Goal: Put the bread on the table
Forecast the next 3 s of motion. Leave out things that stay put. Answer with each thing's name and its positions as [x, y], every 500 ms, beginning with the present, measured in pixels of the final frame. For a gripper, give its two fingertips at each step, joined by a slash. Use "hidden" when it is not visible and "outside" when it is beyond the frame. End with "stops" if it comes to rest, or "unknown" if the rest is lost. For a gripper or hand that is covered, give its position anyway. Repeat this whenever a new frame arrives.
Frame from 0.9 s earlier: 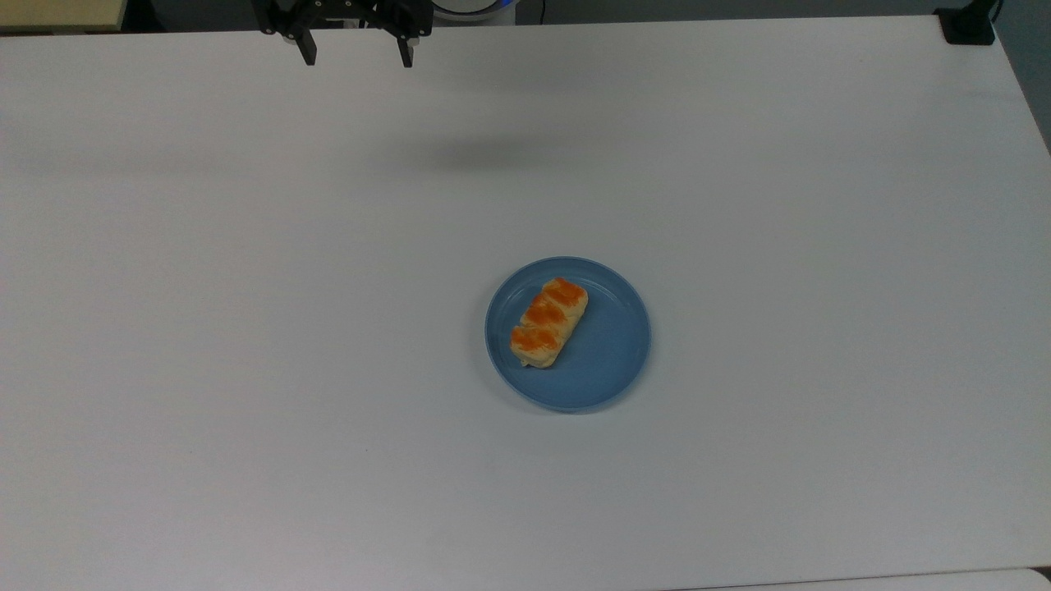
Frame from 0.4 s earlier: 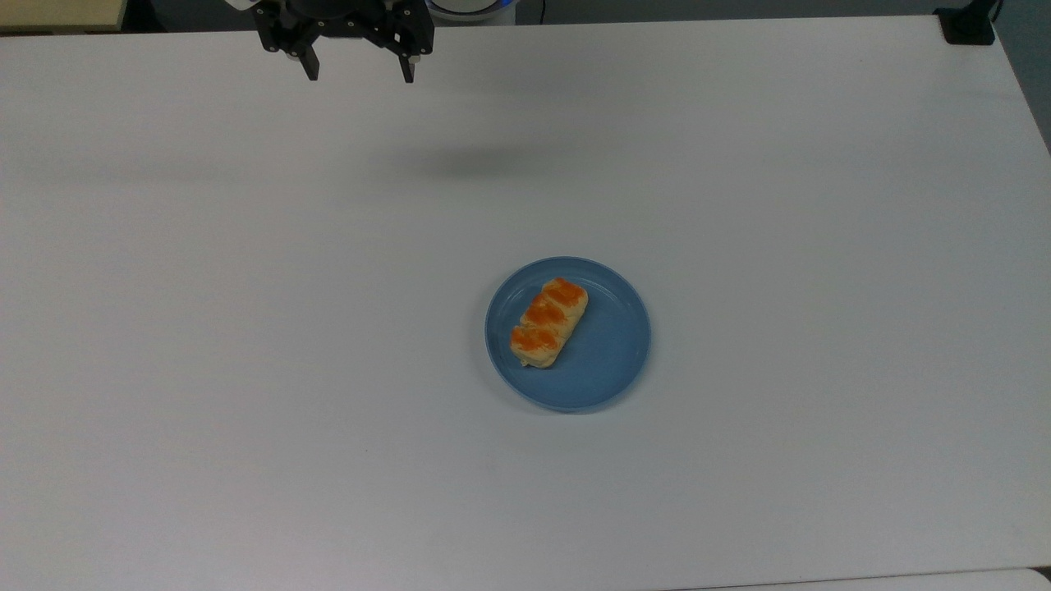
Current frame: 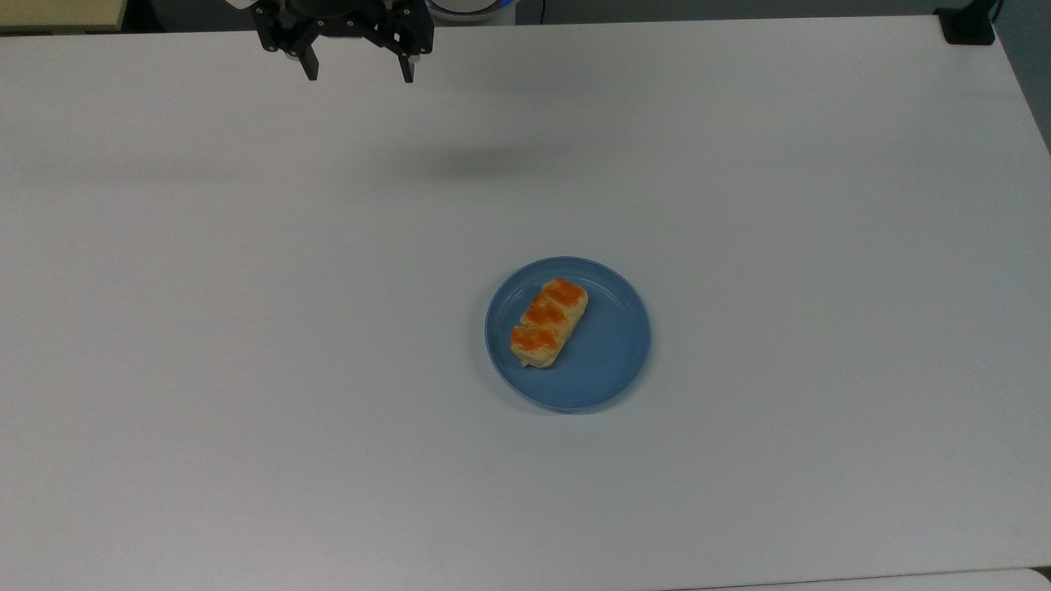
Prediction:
golden bread loaf: [549, 323] [549, 323] [549, 323] [549, 324] [562, 287] [591, 201] [598, 161]
gripper: [318, 73]/[406, 76] [355, 159]/[441, 169] [490, 265]/[564, 286] [519, 305]/[585, 327] [545, 308]/[574, 317] [579, 177]/[609, 178] [583, 144]/[627, 142]

